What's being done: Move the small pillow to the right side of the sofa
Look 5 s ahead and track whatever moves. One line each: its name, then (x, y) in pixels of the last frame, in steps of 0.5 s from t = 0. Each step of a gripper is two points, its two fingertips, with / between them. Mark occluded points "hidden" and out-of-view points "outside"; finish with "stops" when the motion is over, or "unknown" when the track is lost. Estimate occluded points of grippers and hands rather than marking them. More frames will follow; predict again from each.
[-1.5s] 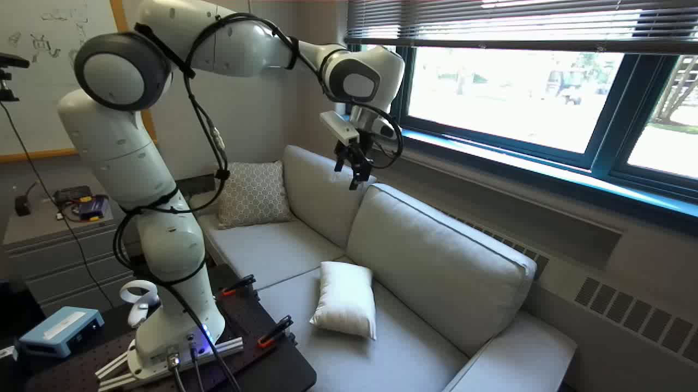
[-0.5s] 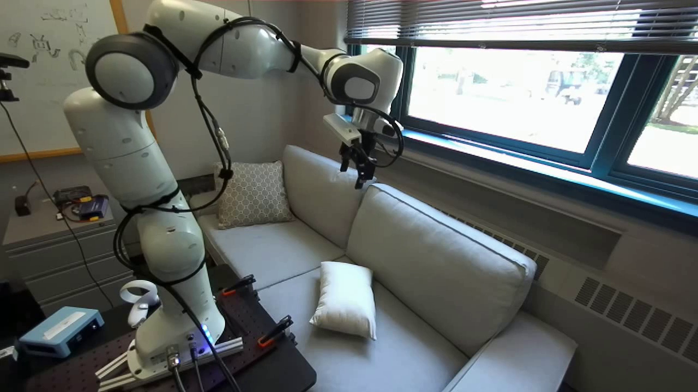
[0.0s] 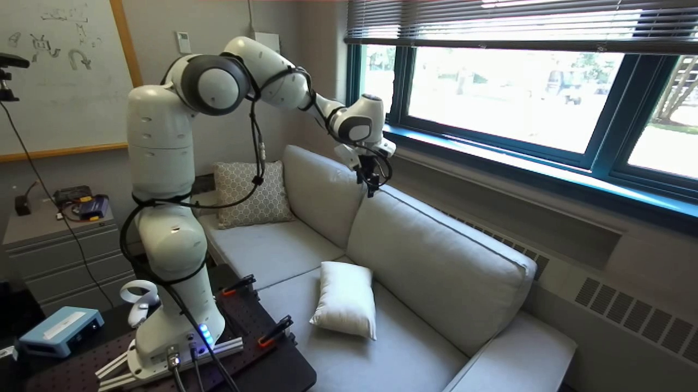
gripper: (371, 197)/(361, 184) (370, 210)/(360, 198) (368, 213)/(359, 202) (350, 235)/(341, 225) (339, 254)/(331, 245) (327, 270)/(316, 265) (328, 271)/(315, 271) (339, 262)/(326, 267) (342, 267)/(329, 272) (340, 273)/(331, 276) (349, 273)/(347, 273)

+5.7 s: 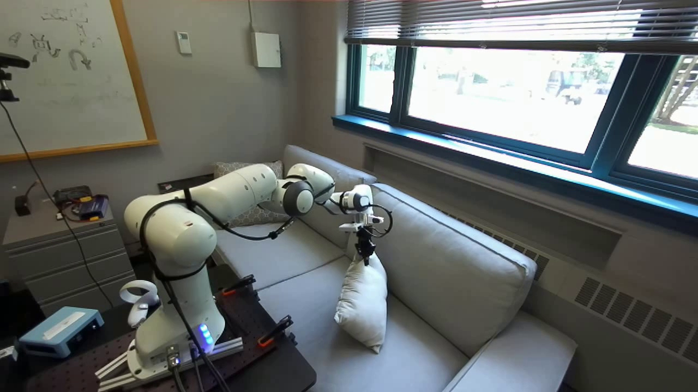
small white pillow: (363, 301) (348, 298) stops
gripper: (367, 265)/(366, 265) (393, 267)/(392, 267) (386, 262)/(384, 259) (352, 245)/(343, 238) (355, 245)/(345, 238) (337, 249)/(327, 248) (328, 257)/(316, 259) (320, 253)/(308, 251) (322, 254)/(310, 253) (324, 284)/(313, 283) (326, 306)/(316, 307)

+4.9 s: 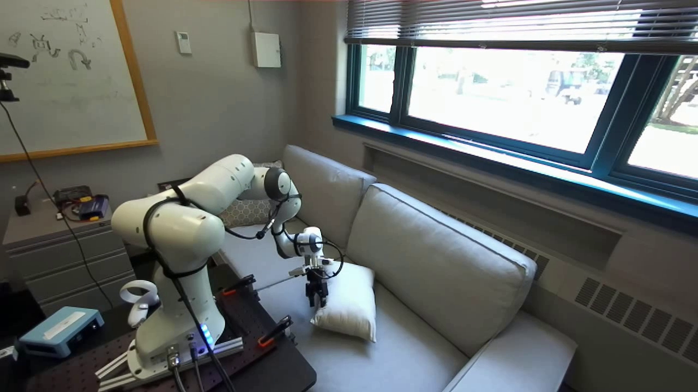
small white pillow: (347, 299) (347, 299) (349, 299) (353, 299) (355, 299) (353, 299) (362, 299) (384, 299) (406, 313) (416, 320) (416, 320)
gripper: (324, 306)/(314, 306) (329, 293)/(320, 299) (334, 292)/(326, 299) (348, 291)/(344, 296) (353, 296)/(352, 297) (348, 295)/(347, 295) (358, 300)/(356, 300) (377, 320)/(377, 319) (398, 321)/(398, 319) (381, 276)/(379, 271) (376, 275)/(372, 265)

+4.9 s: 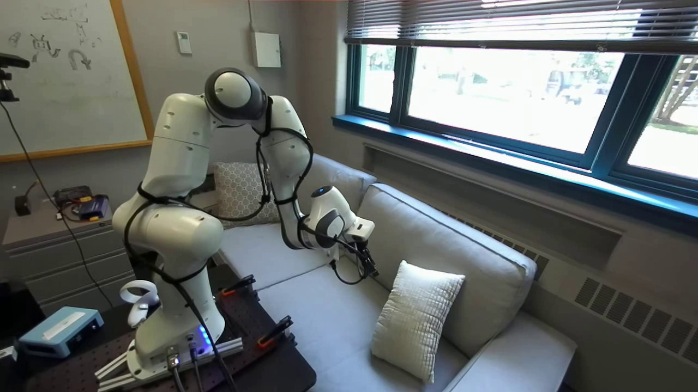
gripper: (377, 275)/(373, 266) (363, 268)/(357, 253) (371, 261)/(368, 248) (381, 279)/(375, 268) (381, 282)/(373, 272) (401, 303)/(392, 293) (408, 306)/(398, 295) (416, 316)/(404, 303) (417, 315)/(408, 306) (412, 309)/(410, 307) (404, 302)/(403, 301)

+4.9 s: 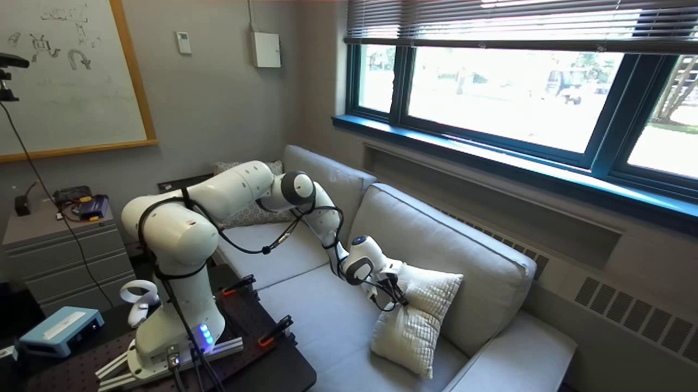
small white pillow: (414, 317) (398, 313) (389, 319) (381, 328) (376, 328) (392, 326) (416, 345) (429, 345) (426, 349) (422, 350) (420, 346)
gripper: (407, 305)/(406, 304) (398, 286)/(398, 285) (389, 277)/(390, 276) (376, 309)/(377, 308) (359, 289)/(360, 289) (382, 287)/(384, 288) (412, 312)/(413, 313) (423, 310)/(424, 311) (422, 320)/(423, 320) (418, 318)/(419, 319) (417, 313)/(418, 314)

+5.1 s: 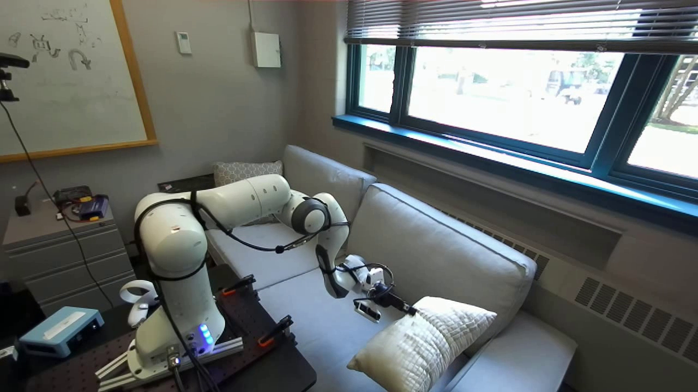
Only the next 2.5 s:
small white pillow: (420, 345) (423, 335) (430, 320) (427, 334) (425, 347) (423, 356)
gripper: (417, 312)/(418, 313) (419, 304)/(420, 305) (424, 290)/(425, 291) (426, 293)/(427, 294) (424, 298)/(426, 299) (424, 298)/(430, 304)

